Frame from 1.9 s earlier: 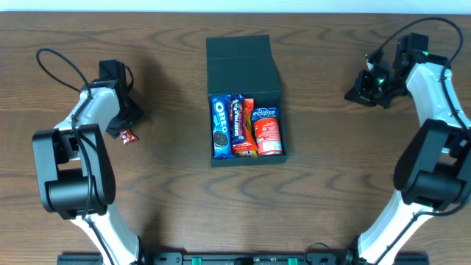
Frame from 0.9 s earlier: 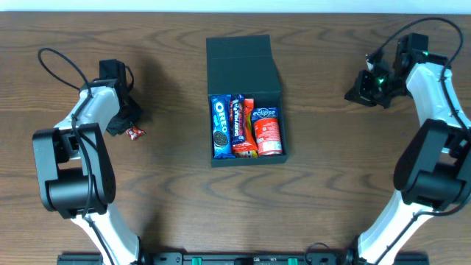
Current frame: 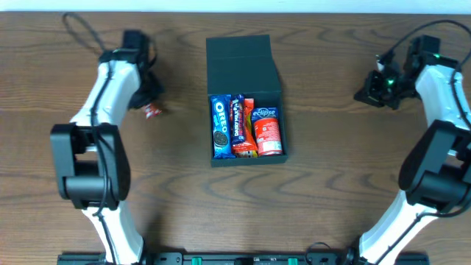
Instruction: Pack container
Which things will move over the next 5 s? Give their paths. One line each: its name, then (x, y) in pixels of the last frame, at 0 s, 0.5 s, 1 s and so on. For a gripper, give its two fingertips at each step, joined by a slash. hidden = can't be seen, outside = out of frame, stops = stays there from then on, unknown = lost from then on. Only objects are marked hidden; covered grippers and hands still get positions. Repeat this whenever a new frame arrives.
red candy bar: (143, 92) (241, 84) (257, 102) (256, 117) (256, 126) stops
dark green box with hinged lid: (246, 102) (246, 102) (246, 102) (246, 102) (246, 102) (246, 102) (246, 102) (246, 102) (246, 102) (247, 96) (248, 88)
robot's left gripper: (141, 103)/(146, 100) (233, 89)/(240, 89) (253, 107)/(261, 107) (250, 124)/(258, 125) (247, 129)/(265, 129) (250, 98)/(251, 98) (189, 69)/(190, 68) (191, 91)/(191, 90) (204, 92)/(204, 92) (210, 79)/(211, 79) (214, 54)/(214, 53)
robot's right gripper: (355, 97)/(356, 97) (373, 99)/(374, 100) (373, 99)/(374, 100) (373, 99)/(375, 100) (373, 98)/(375, 100) (370, 95)/(370, 95) (324, 79)/(324, 79) (291, 92)/(291, 92) (277, 91)/(277, 91) (271, 82)/(271, 82) (277, 55)/(277, 55)

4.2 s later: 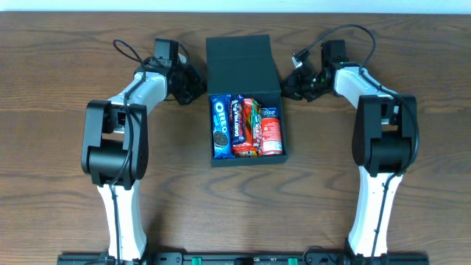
dark green box with hinged lid: (246, 102) (247, 93) (249, 84) (249, 97) (249, 115) (249, 130) (249, 131) (249, 132) (249, 132) (249, 132) (249, 128)
robot's left gripper: (207, 88)/(207, 88) (211, 75)/(211, 75) (217, 42)/(217, 41) (221, 39)/(221, 39) (216, 62)/(217, 62) (219, 67)/(219, 67) (246, 115)/(246, 115) (245, 133)/(246, 133) (248, 142)/(248, 142) stops
robot's right gripper: (274, 91)/(274, 91) (270, 76)/(270, 76) (279, 59)/(279, 59) (290, 57)/(290, 57) (292, 82)/(292, 82) (301, 78)/(301, 78) (331, 80)/(331, 80) (307, 150)/(307, 150) (277, 172)/(277, 172) (265, 172)/(265, 172) (263, 166)/(263, 166)

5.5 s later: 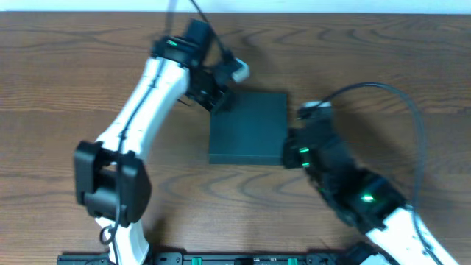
robot's left gripper: (233, 111)/(233, 111) (189, 97)/(190, 97) (171, 164)/(172, 164) (154, 189)/(188, 210) (154, 189)/(188, 210) (134, 163)/(173, 181) (140, 170)/(175, 179) stops
robot's right gripper: (286, 133)/(286, 133) (347, 113)/(347, 113) (348, 182)/(348, 182) (322, 217)/(360, 198) (321, 220)/(359, 202) (321, 220)/(358, 202) (320, 220)/(357, 202) (320, 220)/(357, 202) (320, 220)/(357, 202) (325, 215)/(364, 198) (314, 193)/(352, 176)

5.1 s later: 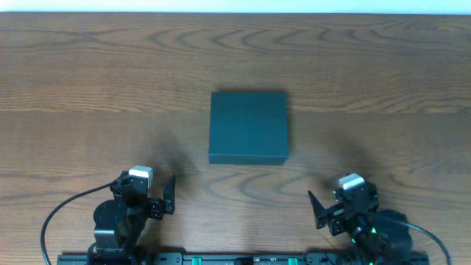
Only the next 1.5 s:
robot's right gripper: (311, 193)/(348, 177) (305, 197)/(339, 183) stops

